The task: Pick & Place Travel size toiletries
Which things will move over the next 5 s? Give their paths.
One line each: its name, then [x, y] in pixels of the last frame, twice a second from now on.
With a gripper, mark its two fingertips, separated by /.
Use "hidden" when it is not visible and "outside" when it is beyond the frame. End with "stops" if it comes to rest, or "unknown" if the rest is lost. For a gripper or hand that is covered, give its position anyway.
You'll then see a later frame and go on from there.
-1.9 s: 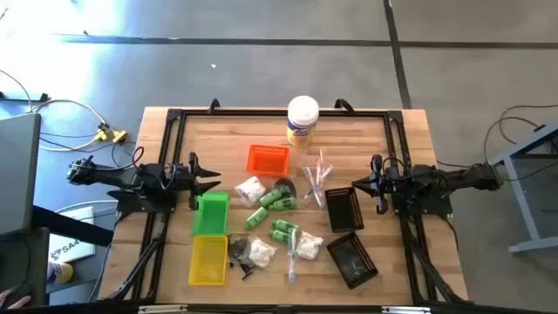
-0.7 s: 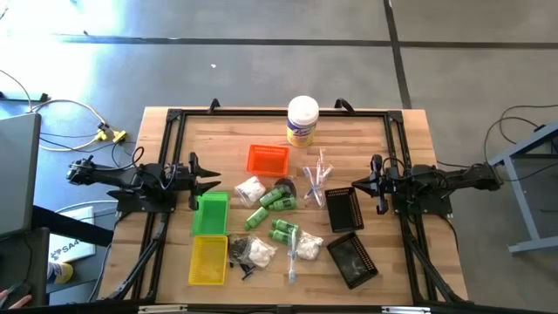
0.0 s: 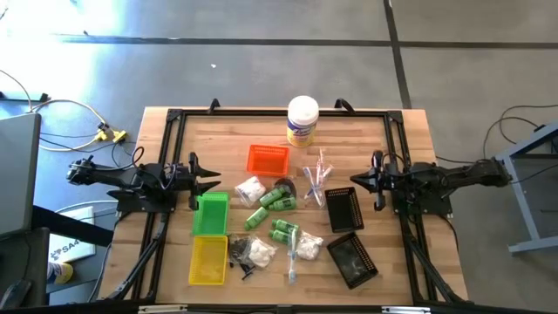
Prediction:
pink wrapped toothbrush: [320, 170] [320, 170] [320, 170] [320, 170] [320, 170] [320, 170] [320, 170] [320, 170] [319, 170] [317, 166] [314, 159]
blue wrapped toothbrush: [314, 187] [314, 187] [314, 187] [314, 187] [314, 187] [314, 187] [314, 187] [314, 187] [313, 187] [318, 187] [327, 188]
black plastic basket: [344, 209] [344, 209] [344, 209] [344, 209] [344, 209] [344, 209] [344, 209] [344, 209] [344, 209] [350, 209] [358, 209]
robot's right gripper: [350, 179]/[350, 178] [341, 171]/[341, 170] [332, 165]/[332, 165] [325, 160]/[325, 160] [317, 162]/[319, 160] [316, 158]/[327, 149] [321, 161]/[334, 156] [316, 167]/[328, 161] [314, 167]/[326, 163] [318, 166]/[323, 164] [318, 164]/[319, 164]

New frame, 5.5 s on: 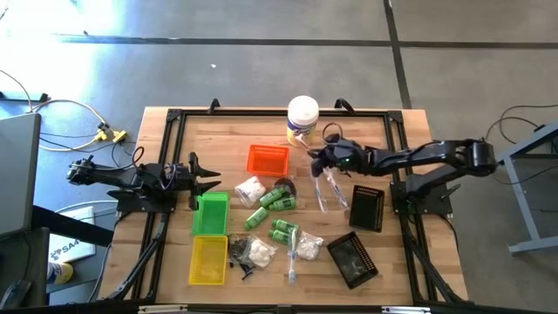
pink wrapped toothbrush: [311, 152] [310, 153] [309, 154] [306, 156] [301, 158] [295, 162] [288, 166] [286, 167] [282, 168] [270, 175] [267, 176]
robot's left gripper: [220, 176]/[221, 182] [220, 176]/[221, 182] [220, 174]/[220, 181] [219, 170]/[220, 184] [218, 167]/[218, 181] [220, 168]/[220, 181] [227, 169]/[227, 183] [236, 169]/[237, 183] [245, 162]/[248, 174] [257, 162]/[260, 173] [263, 166]/[264, 178]
robot's right gripper: [308, 152]/[309, 152] [308, 150]/[308, 149] [307, 156]/[307, 155] [307, 156]/[307, 155] [294, 164]/[294, 163] [287, 168]/[287, 167] [283, 168]/[283, 167] [283, 168]/[283, 167] [281, 169]/[281, 168] [265, 177]/[265, 176] [265, 177]/[265, 176]

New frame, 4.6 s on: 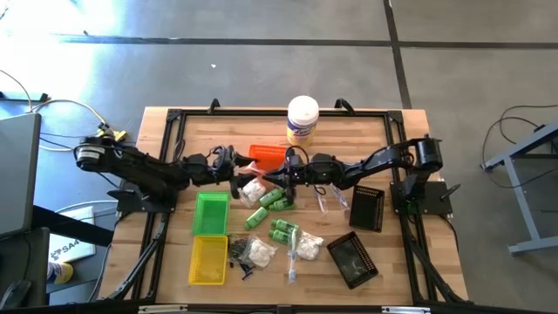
pink wrapped toothbrush: [267, 176] [268, 176] [271, 168] [271, 171] [271, 171] [271, 172] [271, 172] [271, 173] [272, 173] [273, 174] [267, 163]
robot's left gripper: [261, 163]/[263, 175] [263, 165]/[264, 178] [264, 167]/[265, 179] [265, 165]/[266, 177] [266, 165]/[267, 176] [267, 168]/[267, 172] [267, 169]/[267, 171] [267, 171]/[267, 172] [267, 172]/[267, 174] [266, 171]/[266, 172] [258, 159]/[258, 161]
robot's right gripper: [264, 177]/[264, 176] [265, 176]/[265, 175] [270, 169]/[270, 168] [270, 172]/[270, 171] [270, 173]/[270, 172] [270, 173]/[270, 172] [270, 173]/[270, 172] [270, 175]/[270, 173] [269, 175]/[270, 170] [276, 174]/[277, 164] [283, 173]/[285, 163]

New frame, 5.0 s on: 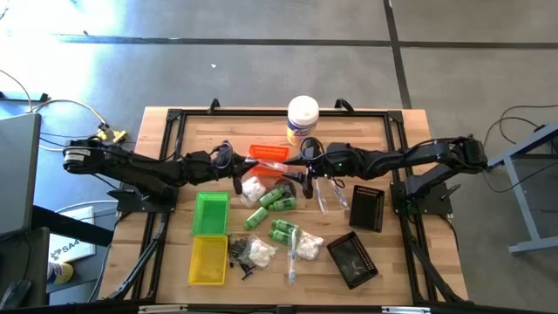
robot's left gripper: [258, 159]/[258, 161] [252, 151]/[253, 152] [250, 148]/[255, 153] [250, 145]/[255, 152] [253, 150]/[257, 157] [253, 151]/[257, 159] [257, 155]/[258, 159] [259, 167]/[259, 167] stops
robot's right gripper: [283, 173]/[285, 163] [282, 172]/[284, 163] [283, 170]/[285, 161] [283, 170]/[285, 161] [288, 172]/[291, 163] [307, 180]/[312, 173] [311, 191]/[311, 191] [328, 206]/[328, 206] [341, 229]/[341, 229] [352, 241]/[352, 241] [359, 237]/[359, 237]

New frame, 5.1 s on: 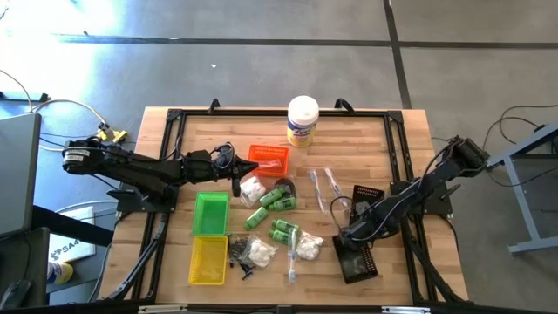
black plastic basket: [355, 256] [361, 254] [363, 253] [365, 253] [365, 253] [366, 253] [368, 255] stops
robot's right gripper: [363, 236]/[363, 236] [376, 238]/[376, 238] [382, 232]/[382, 232] [371, 247]/[371, 247] [375, 260]/[375, 260] [375, 270]/[375, 270] [381, 272]/[381, 272] [383, 267]/[383, 267] [373, 254]/[373, 254] [353, 224]/[353, 224] [337, 201]/[337, 201]

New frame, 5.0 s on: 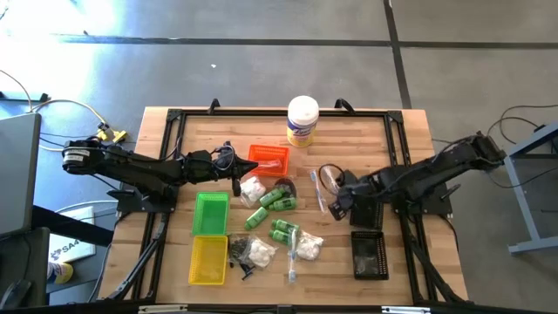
robot's right gripper: [337, 201]/[337, 201] [317, 185]/[317, 185] [305, 176]/[305, 176] [299, 182]/[300, 175] [294, 190]/[296, 172] [292, 203]/[293, 185] [291, 210]/[291, 194] [290, 211]/[290, 195] [290, 211]/[290, 197] [291, 210]/[290, 201] [291, 209]/[290, 204]

